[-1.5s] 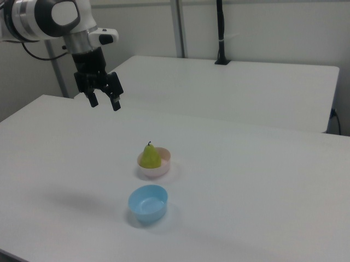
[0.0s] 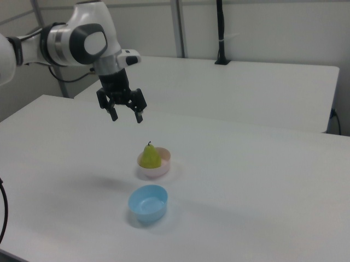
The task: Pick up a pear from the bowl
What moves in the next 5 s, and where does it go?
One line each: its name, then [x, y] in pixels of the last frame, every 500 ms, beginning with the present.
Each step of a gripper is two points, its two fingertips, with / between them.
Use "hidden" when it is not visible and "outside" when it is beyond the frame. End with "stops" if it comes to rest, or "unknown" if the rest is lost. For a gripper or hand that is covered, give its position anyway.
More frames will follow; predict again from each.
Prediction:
green pear: [150, 157] [150, 157] [150, 157] [150, 156] [150, 151] [151, 145] [158, 131] [176, 137] [201, 158] [216, 169] [216, 169]
gripper: [140, 122]/[117, 120] [152, 137]/[130, 135] [160, 152]/[141, 150] [160, 158]/[142, 156] [159, 160]/[146, 158] [157, 145]/[143, 144] [158, 128]/[144, 126] [190, 136]/[175, 135] [220, 160]/[204, 159] [225, 169]/[207, 167] [217, 149]/[192, 148]

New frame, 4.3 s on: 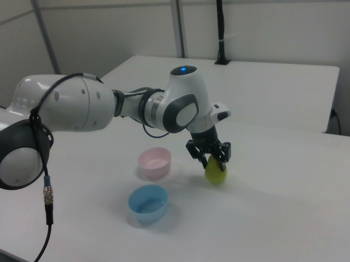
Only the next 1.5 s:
gripper: [223, 169]/[208, 167] [227, 163]/[203, 161] [184, 127]/[160, 126] [142, 113]/[120, 111]

